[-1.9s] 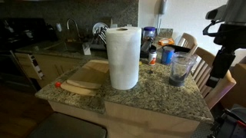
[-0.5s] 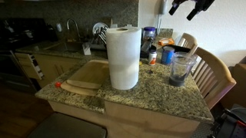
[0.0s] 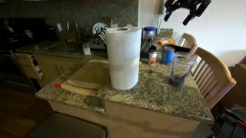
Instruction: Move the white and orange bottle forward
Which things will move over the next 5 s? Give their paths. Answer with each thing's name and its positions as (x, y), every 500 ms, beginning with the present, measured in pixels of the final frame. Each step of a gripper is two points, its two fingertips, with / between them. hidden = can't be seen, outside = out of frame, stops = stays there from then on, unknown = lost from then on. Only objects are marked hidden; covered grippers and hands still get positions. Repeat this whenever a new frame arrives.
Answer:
gripper: (183, 23)/(166, 19) (169, 37)/(154, 34) (167, 42)/(153, 40) (164, 47)/(151, 45) (162, 49)/(149, 46) (163, 54)/(150, 52) (162, 54)/(149, 52) (162, 54)/(149, 51) (162, 54)/(149, 52) (160, 55)/(150, 53) (158, 53)/(152, 52)

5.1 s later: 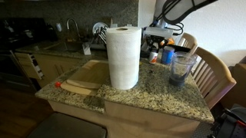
white and orange bottle: (153, 56) (152, 42) (168, 23) (177, 21) (179, 32) (179, 40) (177, 47) (175, 58) (170, 61) stops
gripper: (157, 53)/(151, 51) (155, 39)/(149, 37) (172, 13)/(165, 12) (185, 12)/(176, 12) (184, 26)/(176, 27) (186, 33)/(178, 34) (181, 40)/(173, 41) (178, 54)/(171, 55) (174, 57)/(167, 56) (172, 57)/(165, 57) (176, 57)/(163, 56)

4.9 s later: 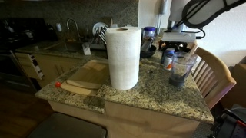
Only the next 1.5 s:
gripper: (176, 57)/(163, 56) (178, 43)/(163, 41) (196, 9)/(178, 5) (212, 3)/outside

